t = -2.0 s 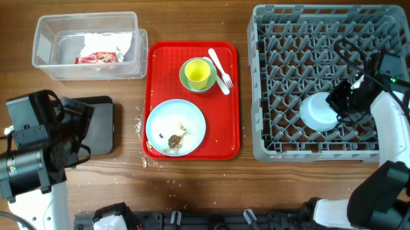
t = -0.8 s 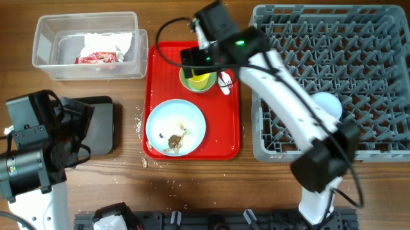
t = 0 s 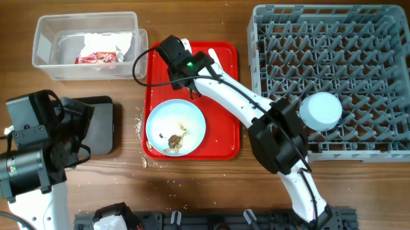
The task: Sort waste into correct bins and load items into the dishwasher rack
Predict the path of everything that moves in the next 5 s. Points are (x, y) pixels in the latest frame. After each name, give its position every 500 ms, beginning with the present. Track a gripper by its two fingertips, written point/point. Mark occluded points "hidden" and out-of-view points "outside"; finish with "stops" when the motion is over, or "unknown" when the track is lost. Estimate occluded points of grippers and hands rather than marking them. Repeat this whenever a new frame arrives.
yellow cup: hidden hidden (328, 46) (322, 50) (316, 54) (317, 57) (316, 55) (322, 62) (323, 65) (324, 68) (326, 69)
robot's right gripper: (180, 76)/(191, 73) (189, 74)/(190, 74) (319, 35)/(320, 35) (325, 47)/(325, 47) (325, 50)/(325, 50) (328, 48)/(328, 48) (324, 53)/(324, 53) (331, 62)/(331, 66) (340, 52)/(342, 53) (321, 53)/(321, 53) (345, 58)/(345, 58)

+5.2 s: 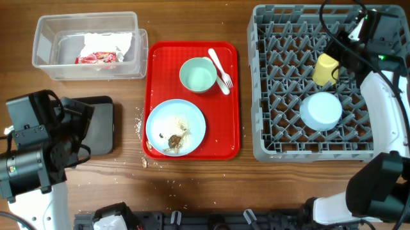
green bowl: (198, 75) (198, 75) (198, 75) (198, 75) (198, 75) (198, 76) (224, 82) (254, 90) (270, 98) (277, 107) (279, 112)
robot's right gripper: (334, 42)/(334, 42) (339, 69)/(340, 69) (275, 29)/(289, 32) (173, 81)/(193, 72) (173, 86)/(186, 80) (181, 85)/(182, 85) (248, 38)/(248, 38) (273, 68)/(273, 68) (279, 92)/(279, 92) (284, 97)/(284, 98) (328, 86)/(333, 89)

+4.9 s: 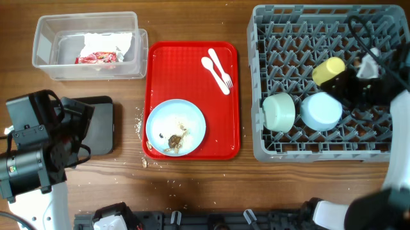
robot's right gripper: (323, 85)/(329, 90) (278, 103)/(278, 103) (298, 115)/(299, 115) (295, 106)/(295, 106) (285, 107)/(285, 107) (294, 107)/(294, 107) (270, 83)/(282, 86) (207, 64)/(232, 58) (206, 66)/(212, 63) (208, 75)/(216, 71) (213, 76)/(213, 76)

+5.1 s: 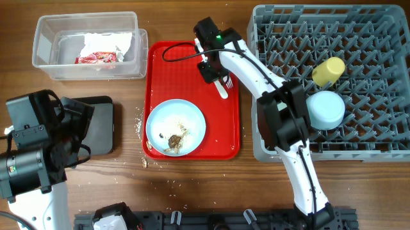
white plastic fork: (220, 68) (220, 68) (220, 68) (220, 68) (220, 69) (227, 62) (238, 47) hidden (266, 54) hidden (266, 55)
robot's right gripper: (213, 76)/(214, 76) (268, 29)/(269, 29) (261, 47)/(272, 48) (206, 52)/(227, 46) (214, 77)/(230, 70) (222, 82)/(226, 80) (233, 49)/(239, 47) (259, 52)/(272, 51) (231, 63)/(244, 60) (191, 86)/(219, 78) (295, 38)/(331, 46)

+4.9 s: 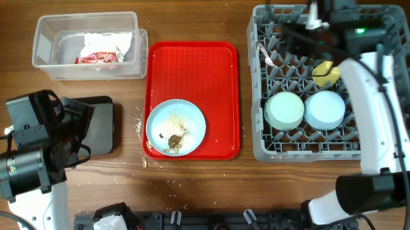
light blue plate: (176, 127) (176, 127) (176, 127) (176, 127) (176, 127) (174, 129) (169, 131) (168, 128) (136, 112) (95, 104) (76, 103)
rice and food scraps: (175, 134) (175, 134) (175, 134) (175, 134) (175, 134) (173, 136) (168, 139) (167, 137) (134, 121) hidden (82, 126)
robot's left gripper: (73, 143)/(85, 107) (73, 143)/(85, 107) (117, 133)/(131, 101) (191, 132)/(210, 121) (198, 127)/(211, 122) (202, 125)/(203, 125) (196, 122)/(196, 122) (194, 119)/(194, 119) (161, 99)/(161, 99) (112, 80)/(112, 80) (73, 75)/(73, 75)
robot's right gripper: (285, 40)/(321, 46) (302, 37)/(338, 46) stops

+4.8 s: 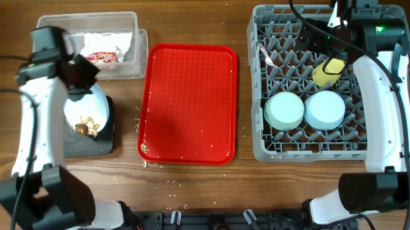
light blue plate: (83, 107) (66, 96) (53, 101) (88, 103) (143, 104) (197, 105) (206, 105) (206, 105) (201, 101) (247, 58) (283, 30)
rice and food scraps: (84, 121) (78, 133) stops
robot's left gripper: (92, 79)/(92, 79) (55, 76)/(55, 76) (37, 84)/(37, 84) (77, 86)/(77, 86) (194, 91)/(195, 90) (175, 95)/(206, 85) (83, 112)/(106, 86) (79, 114)/(101, 87) stops
robot's right gripper: (302, 37)/(338, 46) (302, 37)/(338, 46) (302, 37)/(338, 46) (302, 37)/(338, 46) (302, 37)/(338, 46) (302, 37)/(338, 46) (238, 34)/(268, 36) (214, 85)/(229, 80) (222, 92)/(222, 92) (270, 45)/(271, 45) (342, 27)/(343, 28)

